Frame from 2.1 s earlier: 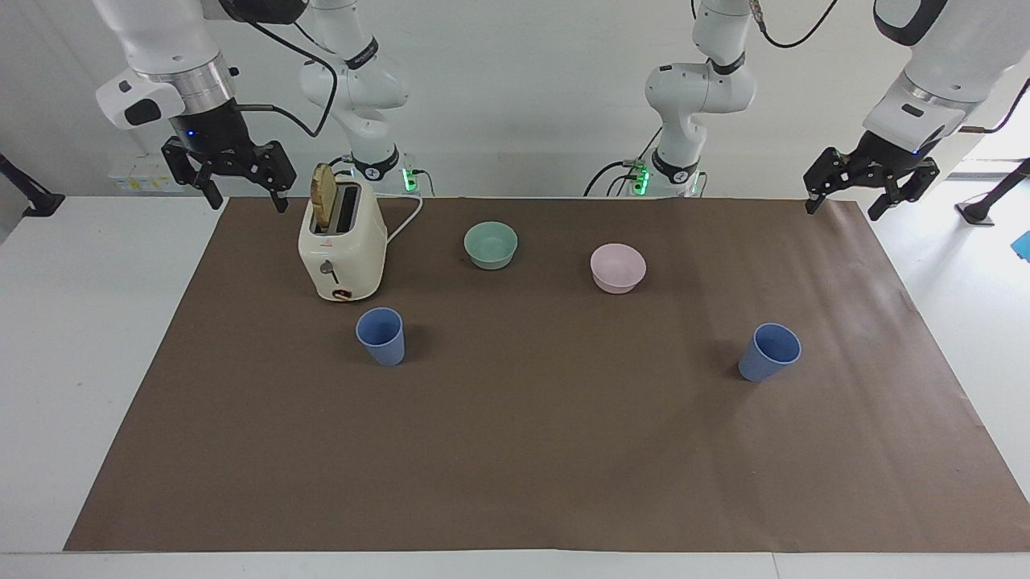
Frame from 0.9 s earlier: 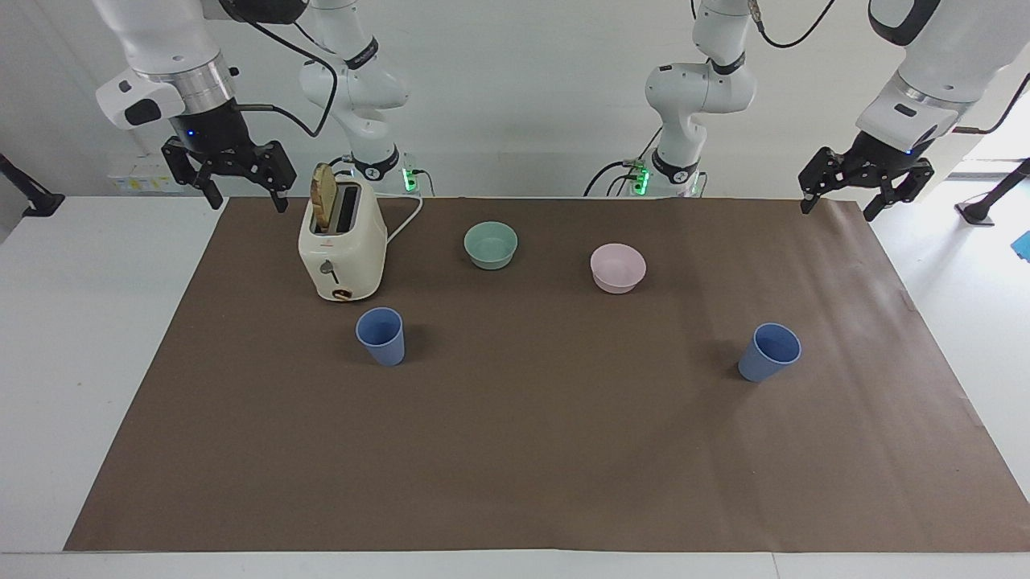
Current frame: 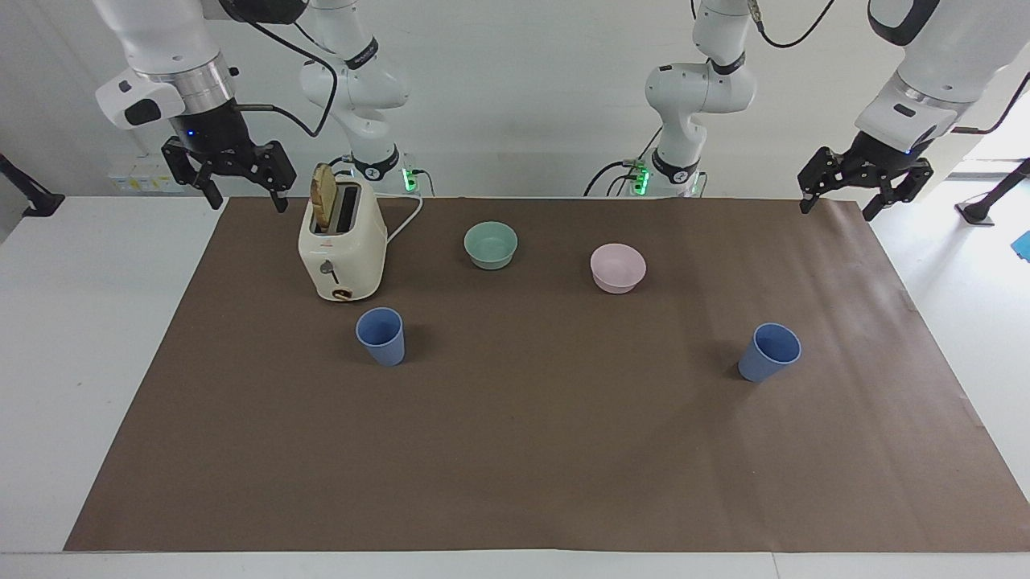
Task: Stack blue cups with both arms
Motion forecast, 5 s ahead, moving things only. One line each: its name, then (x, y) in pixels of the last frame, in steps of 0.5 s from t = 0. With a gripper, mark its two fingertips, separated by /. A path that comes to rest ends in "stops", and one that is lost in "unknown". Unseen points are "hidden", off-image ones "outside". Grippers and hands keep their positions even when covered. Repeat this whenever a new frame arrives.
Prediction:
robot's left gripper: (808, 209)/(867, 215) (809, 209)/(868, 215) (810, 209)/(868, 215) (812, 209)/(871, 215) (813, 209)/(872, 215) (814, 210)/(873, 215) (811, 222)/(869, 227) (815, 250)/(870, 253) (809, 288)/(863, 292) (789, 330)/(841, 334) (778, 345)/(822, 349)

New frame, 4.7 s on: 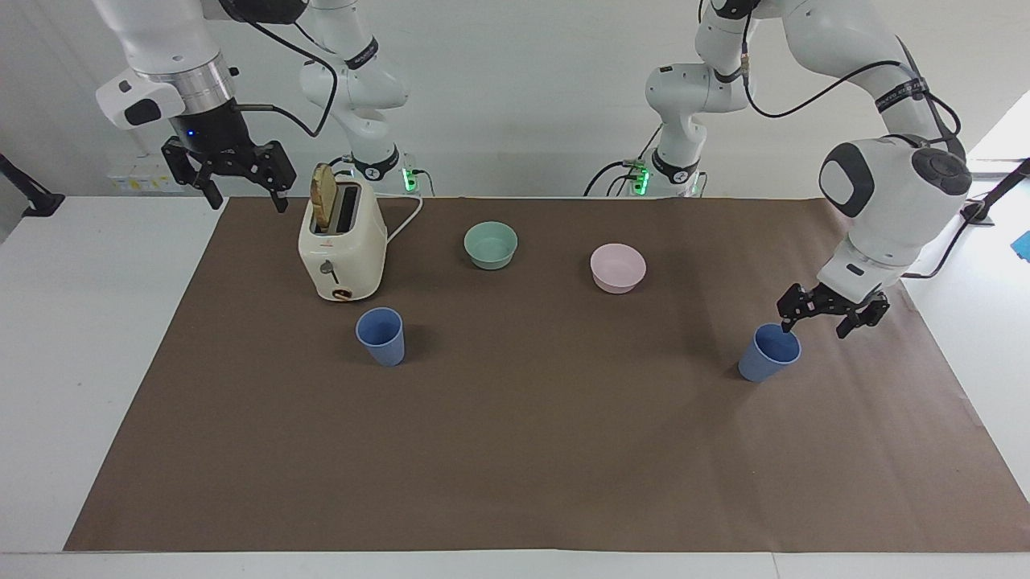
blue cup: (769, 352) (769, 352) (766, 352) (733, 349) (706, 347) (606, 335) (578, 327) (566, 321) stops
robot's left gripper: (782, 338)/(832, 342) (778, 347)/(815, 350) (786, 354)/(789, 355) (765, 355)/(767, 355) (673, 342)/(675, 343) (619, 336)/(621, 336) (583, 322)/(587, 323) (572, 318)/(606, 319) (652, 284)/(701, 287) (751, 249)/(806, 255) (801, 222)/(858, 226)
robot's right gripper: (220, 206)/(281, 209) (220, 206)/(281, 209) (220, 206)/(281, 209) (220, 206)/(281, 209) (220, 206)/(281, 209) (220, 206)/(281, 209) (220, 206)/(281, 209) (223, 207)/(283, 211) (270, 252)/(325, 251) (314, 309)/(364, 308) (334, 325)/(380, 323)

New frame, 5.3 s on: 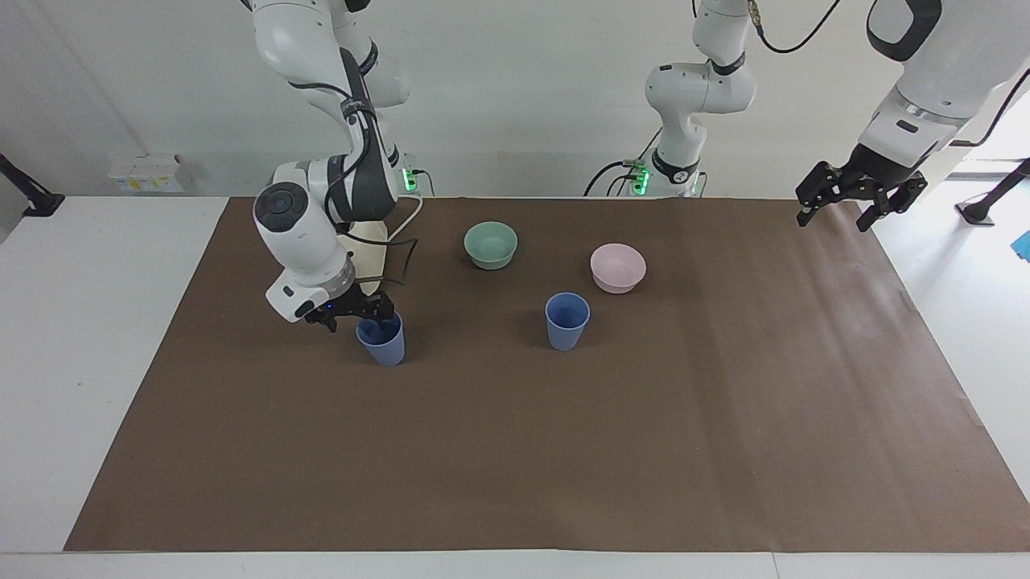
blue cup: (380, 336) (380, 336) (385, 333) (401, 304) (506, 274) (557, 277) (567, 289) (568, 290) (569, 293) (570, 299) (569, 306)
robot's right gripper: (336, 331)/(381, 329) (360, 334)/(369, 333) (364, 326)/(366, 325) (397, 290)/(400, 289) (484, 263)/(486, 262) (533, 268)/(536, 268) (544, 286)/(546, 285) (546, 283)/(548, 283) (547, 285)/(550, 285) (548, 291)/(550, 291) (546, 297)/(549, 297)

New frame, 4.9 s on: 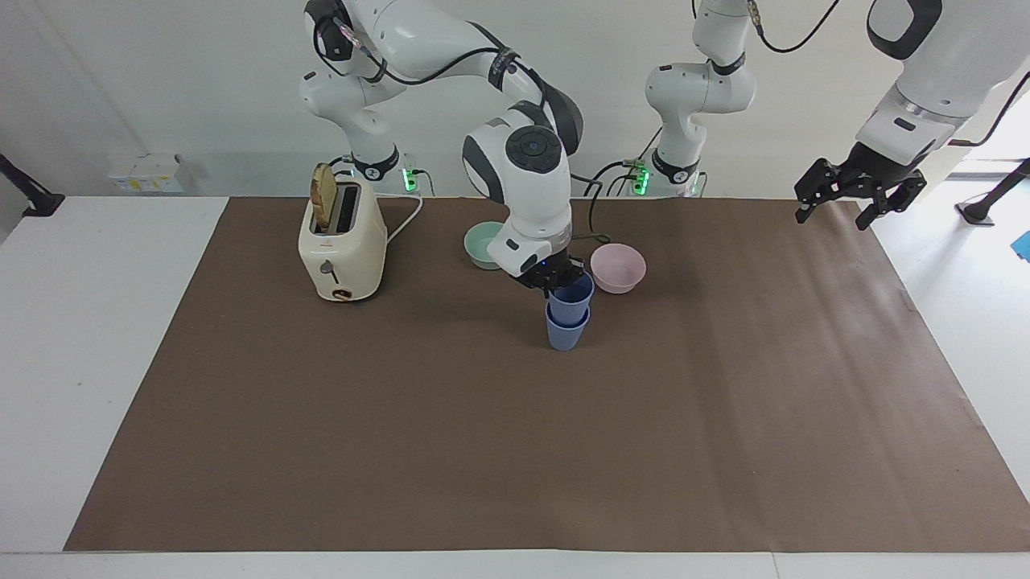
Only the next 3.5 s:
robot's right gripper: (547, 296)/(549, 296) (535, 298)/(564, 298) (496, 291)/(545, 293) (384, 272)/(439, 272) (316, 237)/(376, 241) (275, 231)/(334, 235) (269, 238)/(329, 239) (265, 238)/(325, 240)

